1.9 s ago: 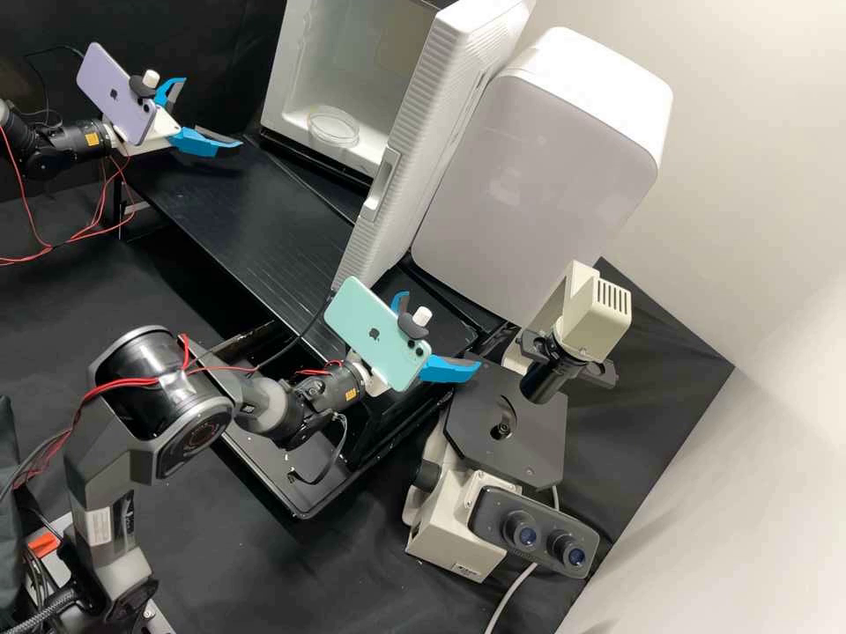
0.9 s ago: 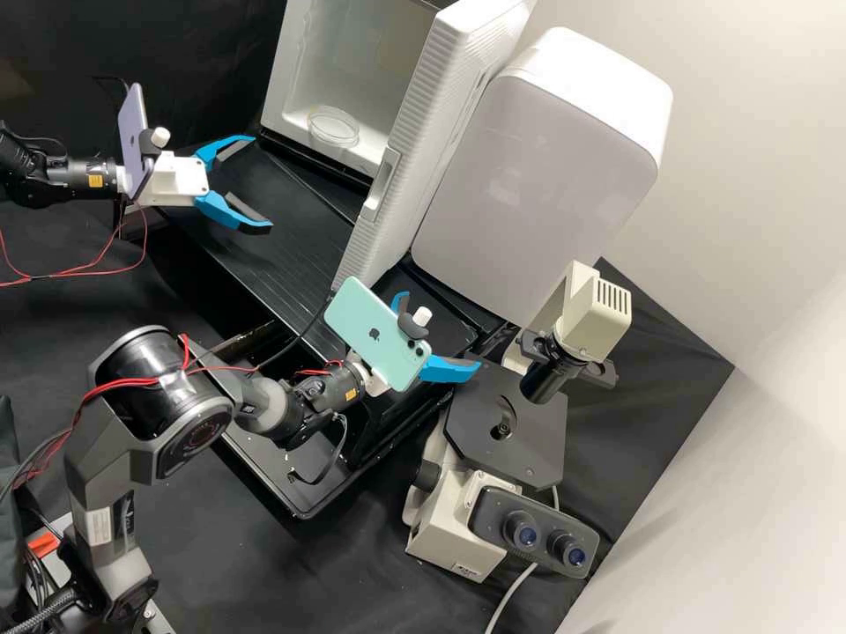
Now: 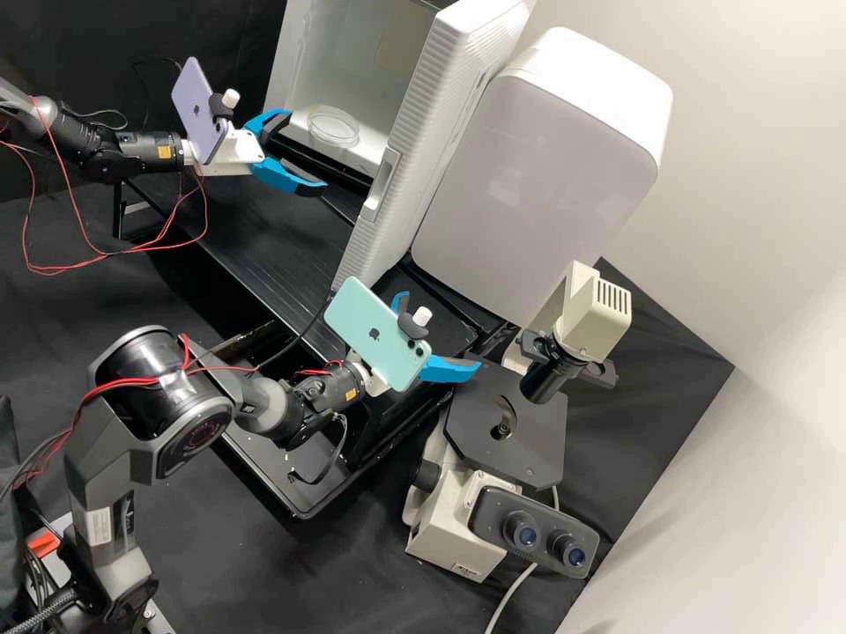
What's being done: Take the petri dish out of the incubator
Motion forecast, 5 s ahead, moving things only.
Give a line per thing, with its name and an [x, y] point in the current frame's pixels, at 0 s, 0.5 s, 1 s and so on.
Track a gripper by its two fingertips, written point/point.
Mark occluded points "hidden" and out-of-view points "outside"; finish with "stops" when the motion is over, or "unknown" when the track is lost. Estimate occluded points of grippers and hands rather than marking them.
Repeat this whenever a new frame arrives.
robot's left gripper: [318, 184]/[283, 122] [332, 182]/[296, 121] [328, 170]/[288, 113] [334, 162]/[289, 109] [352, 163]/[306, 113] [344, 150]/[291, 106] [349, 144]/[293, 102] [340, 131]/[313, 111] stops

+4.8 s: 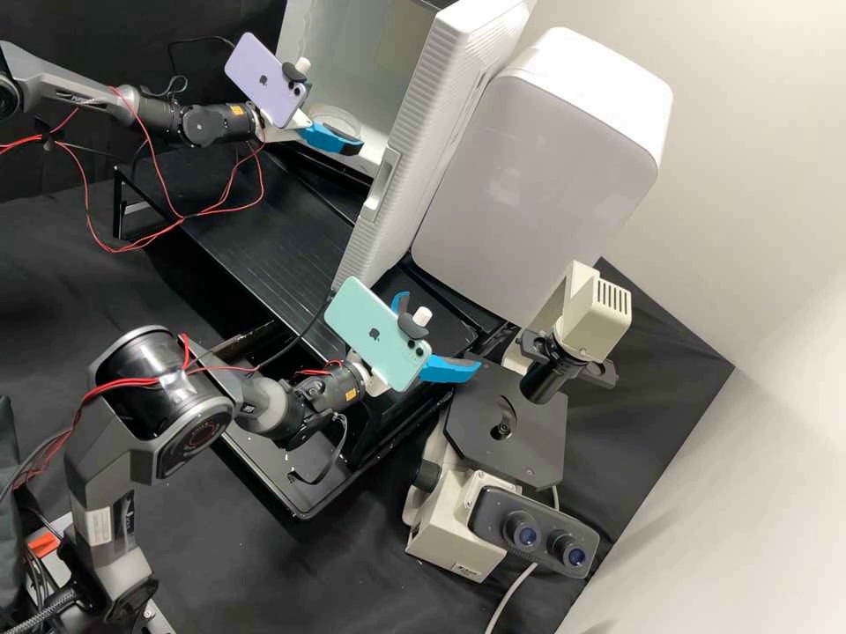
clear petri dish: [336, 128] [336, 128] [336, 128] [336, 128] [337, 129] [339, 130] [337, 131] [328, 132] [310, 142] [275, 180] [243, 203]
robot's left gripper: [345, 128]/[318, 104] [344, 136]/[317, 112] [344, 138]/[318, 113] [345, 135]/[318, 111] [346, 138]/[320, 114] [348, 141]/[321, 117] [347, 142]/[321, 117] [338, 151]/[316, 123] [316, 162]/[298, 132] [279, 194]/[265, 161] [242, 226]/[232, 192]

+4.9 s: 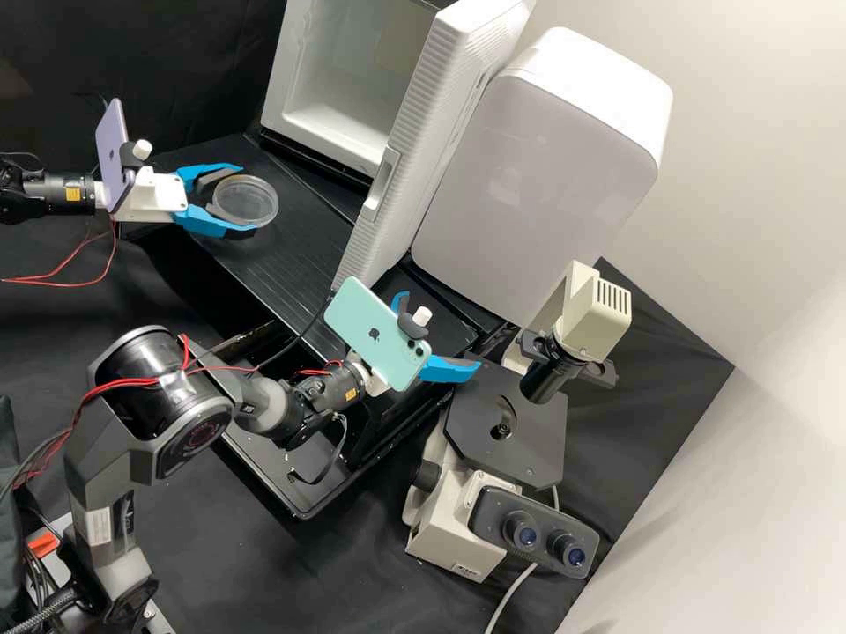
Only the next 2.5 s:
robot's left gripper: [245, 219]/[235, 185] [237, 232]/[225, 201] [251, 203]/[234, 174] [258, 226]/[244, 196] [263, 242]/[233, 178] [262, 237]/[225, 161]

